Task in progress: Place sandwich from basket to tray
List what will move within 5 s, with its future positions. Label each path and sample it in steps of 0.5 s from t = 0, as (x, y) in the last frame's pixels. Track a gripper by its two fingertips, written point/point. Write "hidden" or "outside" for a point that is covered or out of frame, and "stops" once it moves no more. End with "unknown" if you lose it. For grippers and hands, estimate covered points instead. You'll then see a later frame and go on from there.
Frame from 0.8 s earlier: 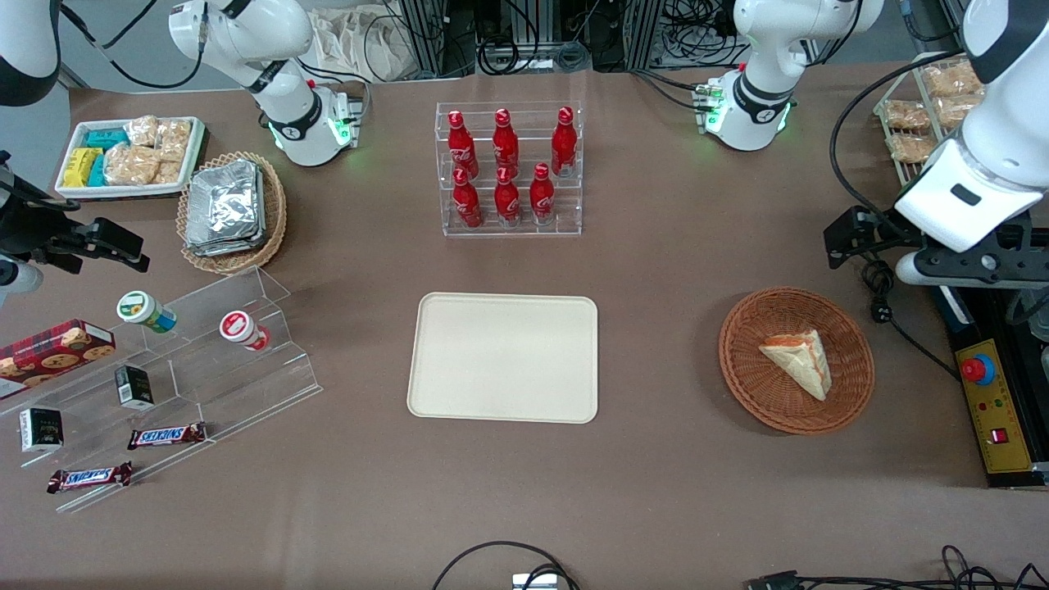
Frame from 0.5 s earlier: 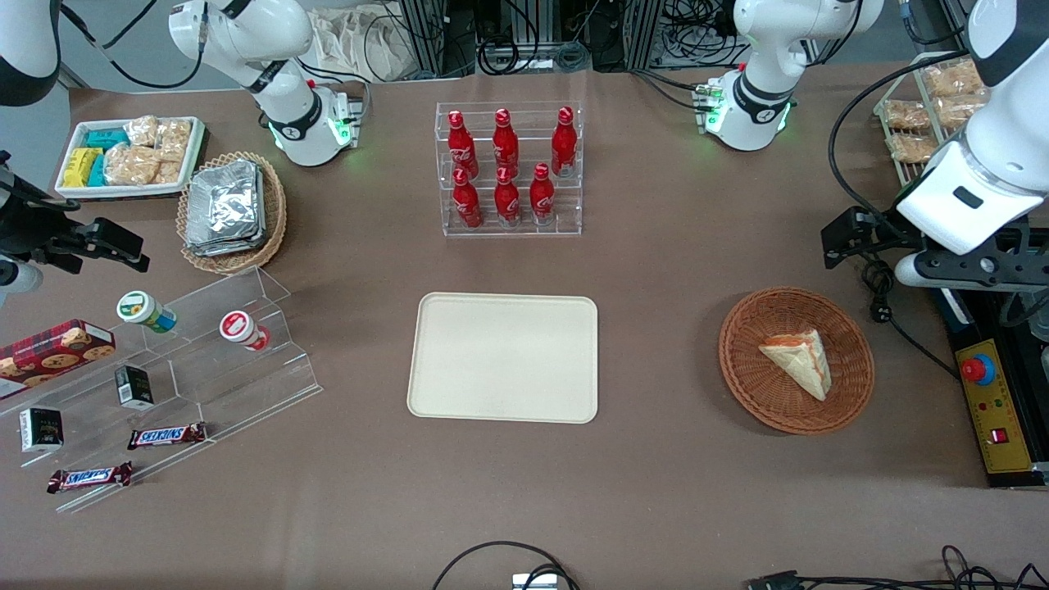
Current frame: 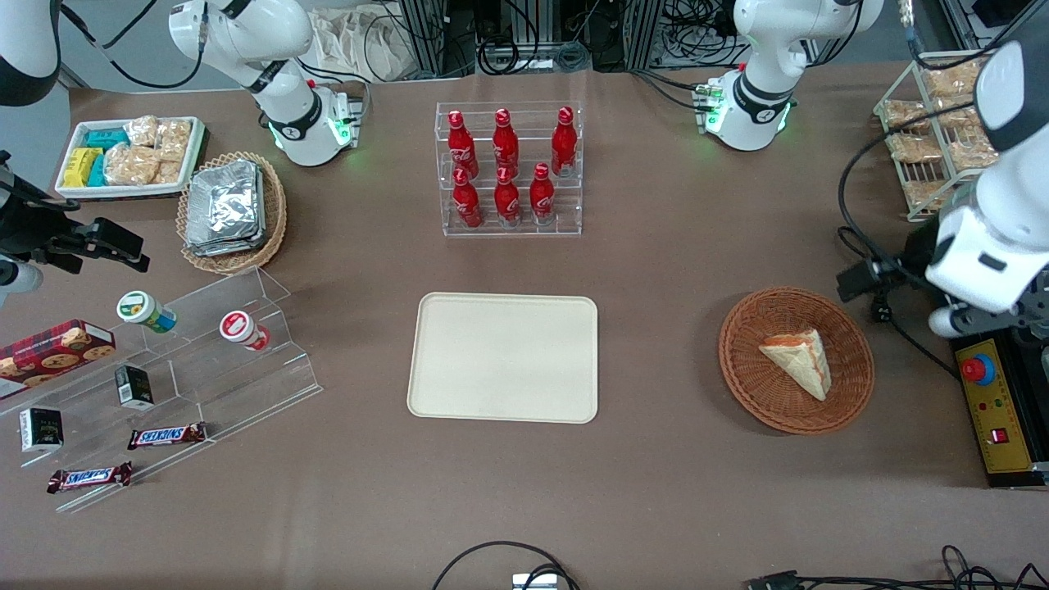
triangular sandwich: (798, 361) (798, 361) (799, 362) (800, 363) (779, 357) (739, 345) (671, 354) (591, 373) (567, 379) stops
right gripper: (977, 325)/(1010, 325) (909, 348)/(926, 358) (878, 352)/(894, 364) (850, 354)/(865, 368) (806, 347)/(825, 356) (747, 329)/(774, 328) (668, 345)/(696, 343) (580, 377)/(605, 377) (554, 388)/(579, 388) (560, 386)/(589, 386) (574, 380)/(610, 382)

